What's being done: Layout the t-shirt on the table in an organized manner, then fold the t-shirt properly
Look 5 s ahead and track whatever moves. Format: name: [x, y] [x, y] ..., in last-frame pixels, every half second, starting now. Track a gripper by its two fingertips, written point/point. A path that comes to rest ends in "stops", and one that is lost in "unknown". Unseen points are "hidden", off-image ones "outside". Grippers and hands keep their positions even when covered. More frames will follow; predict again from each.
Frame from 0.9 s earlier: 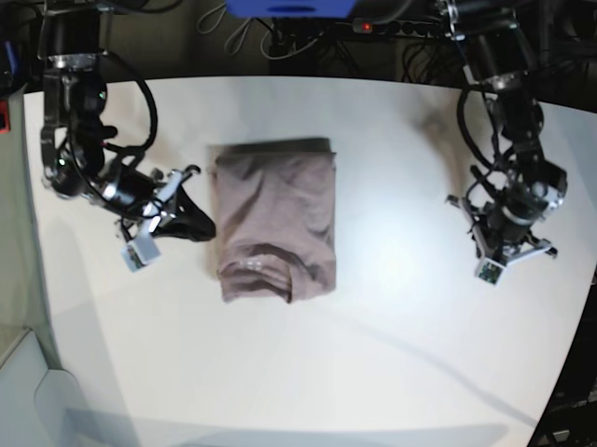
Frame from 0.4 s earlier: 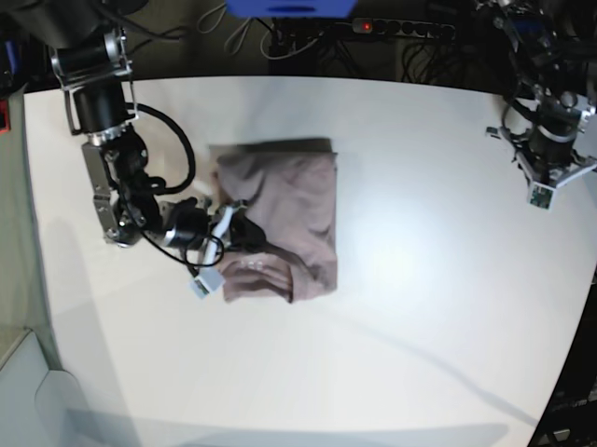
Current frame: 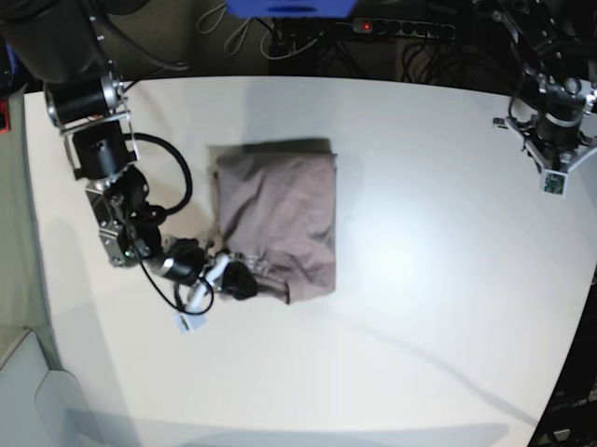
mauve t-shirt: [277, 224] [283, 219] [289, 214] [290, 214] [290, 216] [291, 217] [287, 207] [287, 202] stops
robot's left gripper: [542, 169]/[542, 169] [543, 169]/[543, 169] [543, 169]/[542, 169] [543, 169]/[543, 169] [537, 166]/[537, 166] [538, 160]/[538, 160] [540, 164]/[540, 163] [530, 159]/[530, 159] [561, 134]/[561, 134] [556, 60]/[555, 60] [499, 2]/[498, 2]
robot's right gripper: [254, 292]/[253, 292] [301, 268]/[300, 268] [321, 258]/[320, 259] [291, 296]/[290, 296] [317, 217]/[316, 217] [307, 220]/[306, 220] [311, 204]/[310, 205] [246, 189]/[245, 190] [218, 174]/[217, 174] [138, 89]/[137, 89] [102, 8]/[102, 8]

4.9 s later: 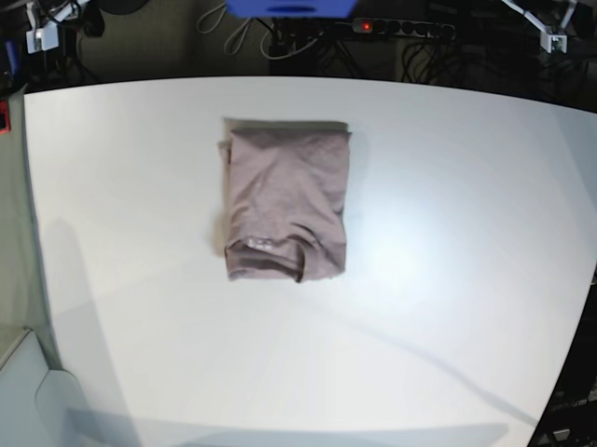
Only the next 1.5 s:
robot's left gripper: [521, 19]/[520, 19] [445, 1]/[445, 1] [411, 28]/[410, 28] [417, 42]/[416, 42]
robot's right gripper: [99, 33]/[98, 33] outside outside [169, 16]/[167, 16]

